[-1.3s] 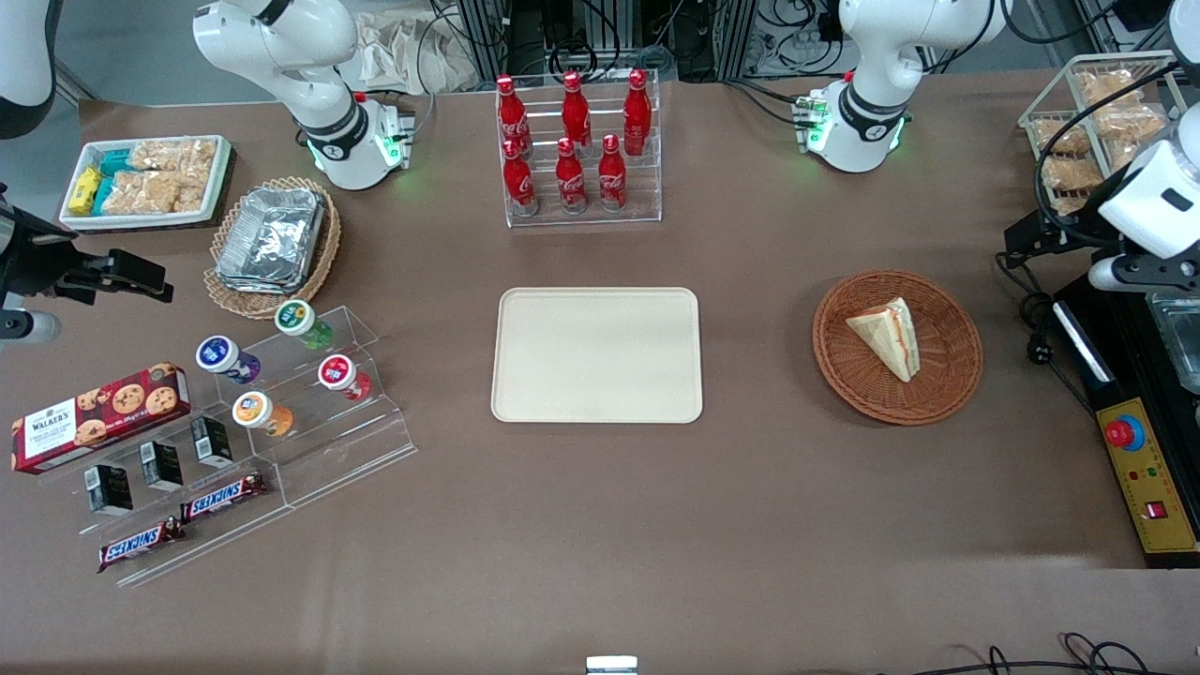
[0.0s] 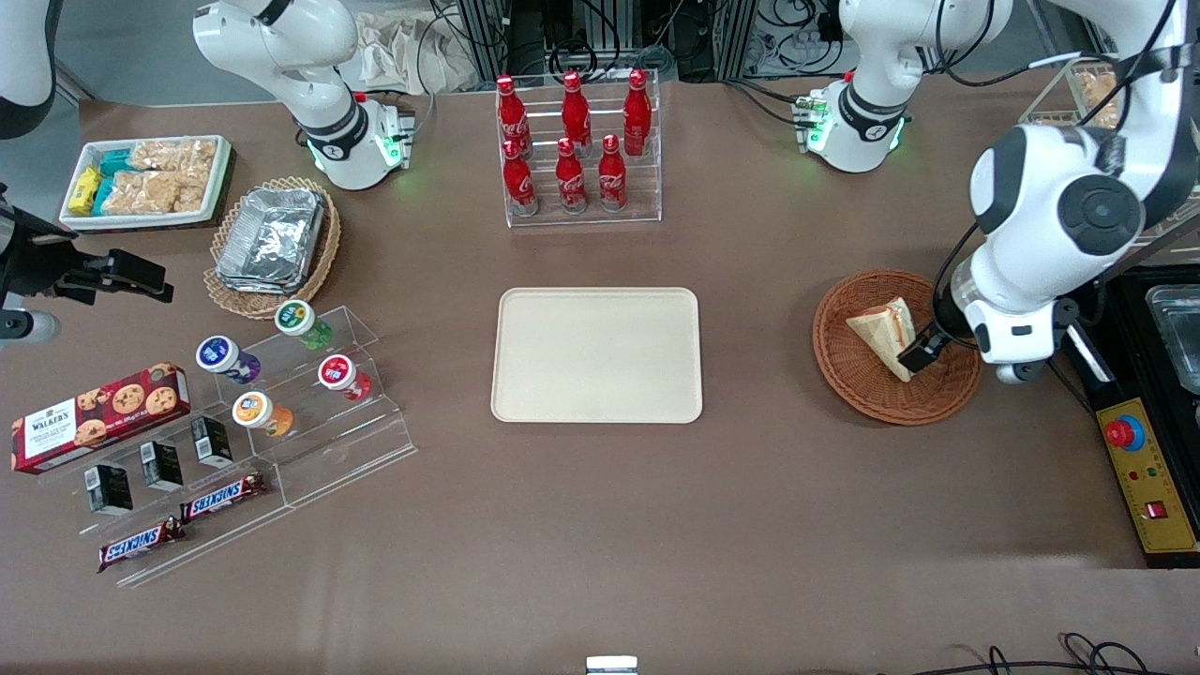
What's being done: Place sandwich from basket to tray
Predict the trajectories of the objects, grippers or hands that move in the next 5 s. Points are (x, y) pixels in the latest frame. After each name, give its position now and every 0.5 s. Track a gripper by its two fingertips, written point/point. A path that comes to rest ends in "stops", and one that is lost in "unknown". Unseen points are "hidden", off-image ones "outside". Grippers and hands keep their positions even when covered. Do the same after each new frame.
wrapped triangular sandwich: (889, 336) (889, 336) (889, 336) (889, 336) (892, 337) (922, 317) (932, 312) (835, 325) (691, 364) (665, 373) (662, 375)
gripper: (909, 361)/(941, 317) (889, 355)/(916, 315) (884, 346)/(911, 308) (875, 342)/(900, 306) (880, 338)/(889, 326) (905, 326)/(905, 326) (922, 321)/(922, 321) (802, 302)/(802, 302) (663, 334)/(663, 334) (639, 347)/(639, 347) (646, 343)/(648, 343)

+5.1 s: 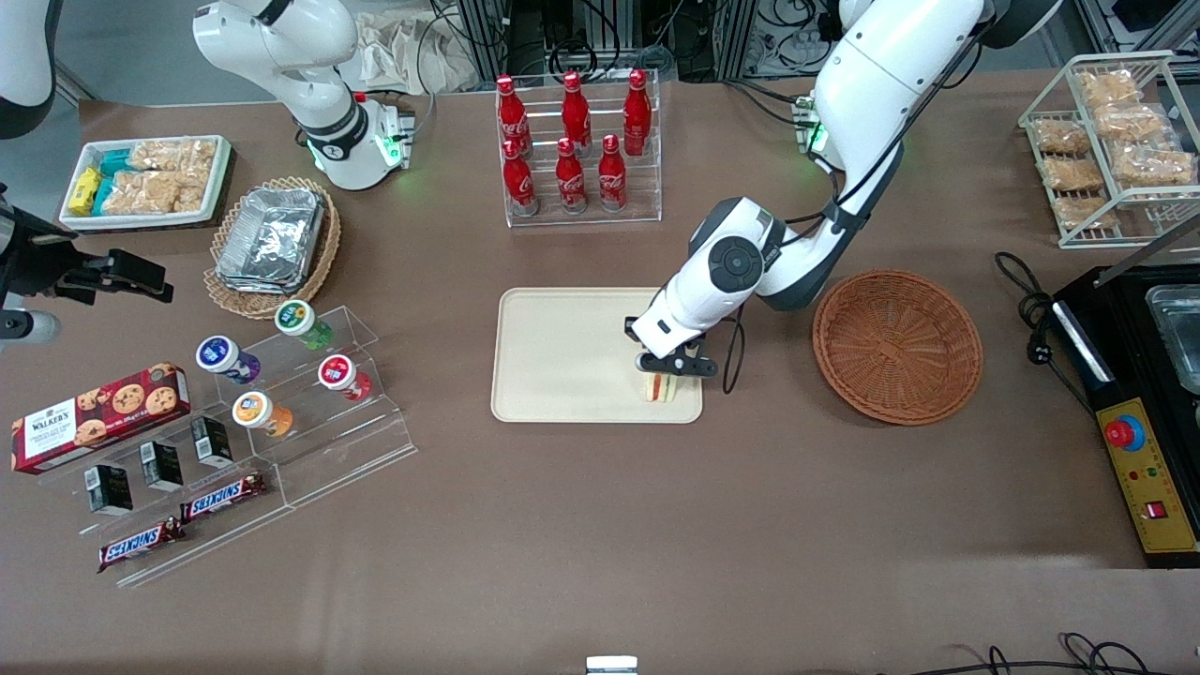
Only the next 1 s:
gripper: (644, 343)/(650, 344) (629, 342)/(668, 342) (648, 341)/(702, 329)

